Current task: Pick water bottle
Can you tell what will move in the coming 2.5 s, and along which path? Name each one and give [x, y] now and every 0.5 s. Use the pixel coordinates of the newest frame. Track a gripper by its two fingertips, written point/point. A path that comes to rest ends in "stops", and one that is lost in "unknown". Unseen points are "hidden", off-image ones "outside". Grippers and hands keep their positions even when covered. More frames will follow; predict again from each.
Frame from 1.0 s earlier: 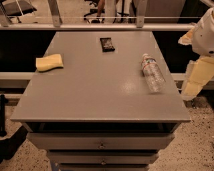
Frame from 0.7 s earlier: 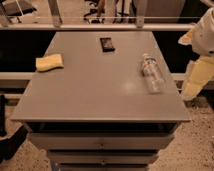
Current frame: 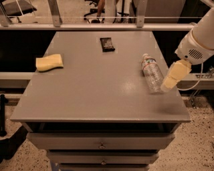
clear plastic water bottle: [153, 73] [153, 73] [156, 71] [158, 67] [155, 63] [152, 60]
robot gripper: [164, 89]/[166, 79] [148, 78]/[155, 70] [143, 75]/[152, 68] [143, 73]/[152, 65] [142, 69]/[151, 62] [141, 65]/[150, 58]

